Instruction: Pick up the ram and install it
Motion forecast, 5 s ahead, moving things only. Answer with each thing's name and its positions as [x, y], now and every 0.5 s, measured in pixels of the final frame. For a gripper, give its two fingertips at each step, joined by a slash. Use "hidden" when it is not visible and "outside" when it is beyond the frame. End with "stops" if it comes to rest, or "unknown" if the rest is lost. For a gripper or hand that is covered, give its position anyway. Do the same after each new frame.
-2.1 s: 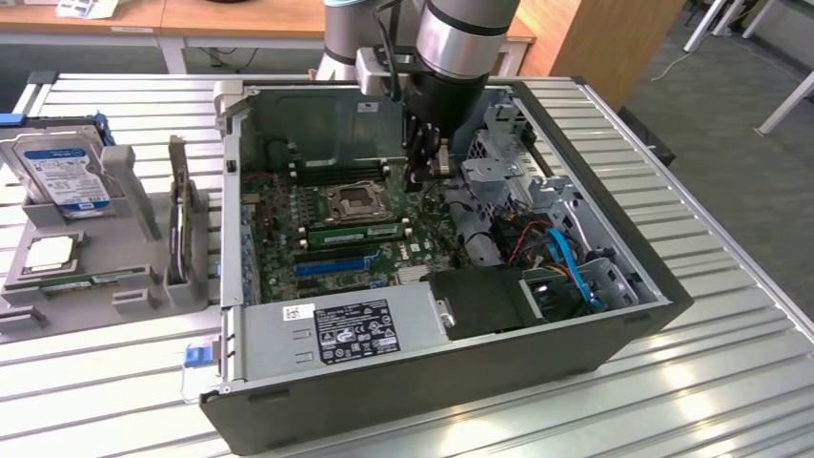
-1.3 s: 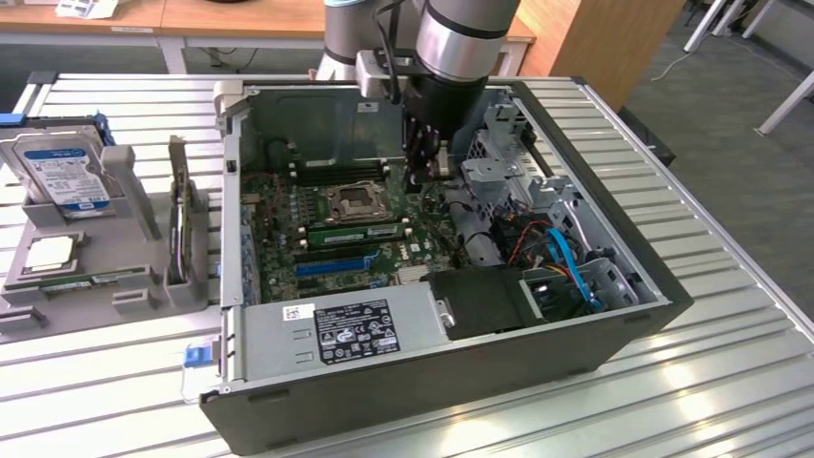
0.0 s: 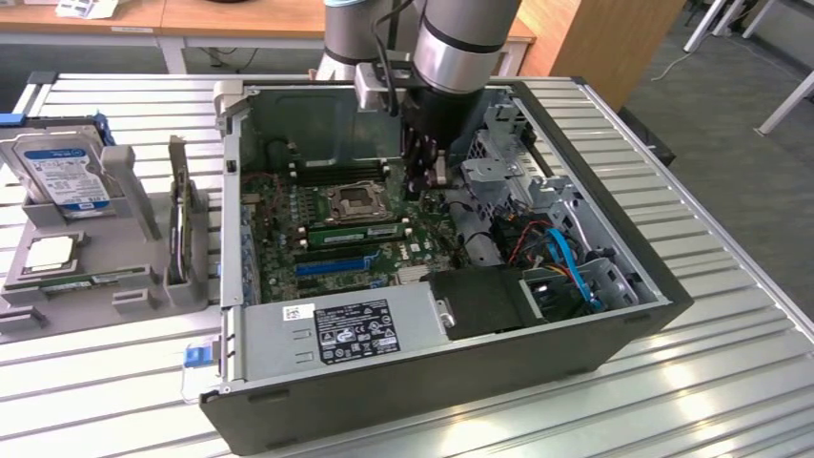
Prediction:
black robot gripper: [410, 200]/[408, 196] [410, 202]/[408, 198] [409, 203]/[408, 199] [408, 205]/[407, 201] [408, 207]/[407, 203] [408, 208]/[407, 204] [408, 209]/[407, 206] [407, 211]/[406, 207] stops

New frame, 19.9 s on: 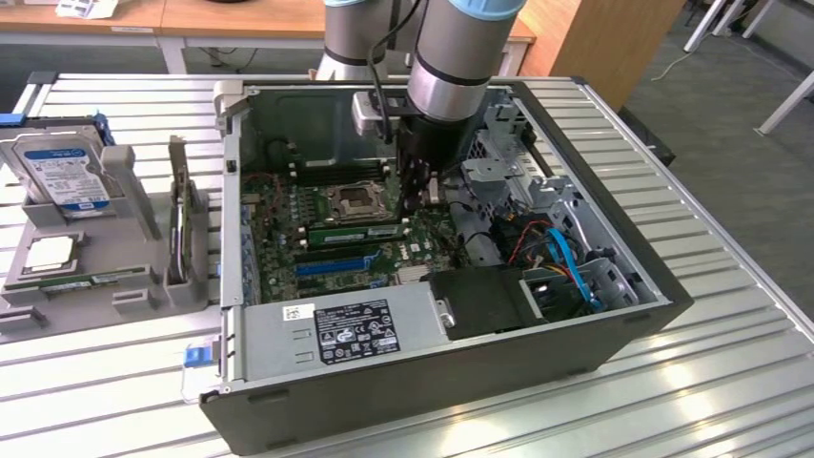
black robot gripper: [404, 216]/[403, 212] [396, 217]/[394, 213] [387, 218]/[385, 214] [378, 218]/[377, 215] [368, 220]/[367, 216] [356, 221]/[355, 218] [349, 222]/[348, 218] [344, 223]/[343, 219] stops

